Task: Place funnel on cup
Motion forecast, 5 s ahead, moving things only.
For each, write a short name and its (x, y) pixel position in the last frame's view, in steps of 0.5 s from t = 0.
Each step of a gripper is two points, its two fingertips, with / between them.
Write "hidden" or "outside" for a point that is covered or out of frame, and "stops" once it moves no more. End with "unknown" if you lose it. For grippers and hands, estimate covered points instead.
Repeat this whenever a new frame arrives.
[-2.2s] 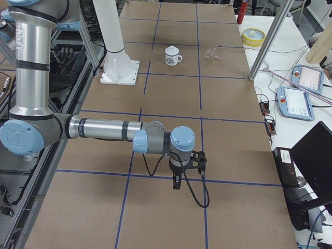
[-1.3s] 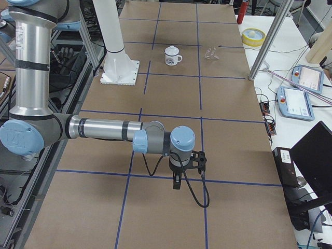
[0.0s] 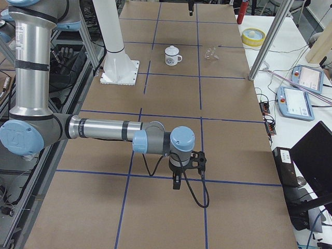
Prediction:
white cup lid: (172, 50) (172, 50) (172, 50) (172, 50) (172, 50) (173, 47) (174, 43) (176, 39) (179, 38) (179, 41) (179, 45)
robot's left gripper: (192, 13)/(190, 17) (183, 30)/(182, 34) (175, 40)/(174, 46) (173, 44)/(172, 50) (173, 46)/(173, 51) (173, 47)/(173, 51) (172, 46)/(172, 48) (179, 34)/(179, 36) (180, 35)/(180, 37) (181, 40)/(180, 43) (180, 44)/(179, 46)

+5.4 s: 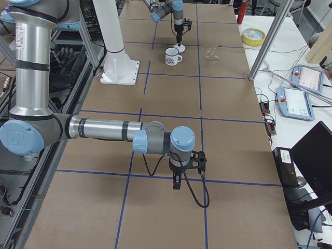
clear funnel: (211, 53) (211, 53) (211, 53) (211, 53) (211, 53) (209, 45) (206, 35) (202, 26) (185, 34) (169, 42) (170, 46)
robot's left gripper: (180, 44)/(179, 48) (187, 39)/(188, 44) (200, 43)/(207, 44) (206, 50)/(213, 51) (209, 52)/(217, 53) (216, 51)/(217, 51) (216, 36)/(217, 36) (205, 25)/(206, 25) (184, 38)/(184, 38) (172, 45)/(172, 46) (171, 48)/(171, 49)

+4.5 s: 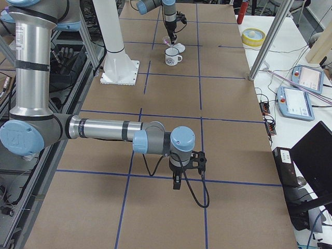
clear funnel: (169, 42) (170, 45) (171, 49) stops
robot's left gripper: (172, 45)/(172, 46) (171, 48)/(171, 49) (171, 47)/(172, 51) (179, 37)/(181, 45) (194, 23)/(193, 30) (196, 5)/(195, 11) (191, 0)/(190, 5) (192, 2)/(191, 6) outside/(191, 2) outside outside

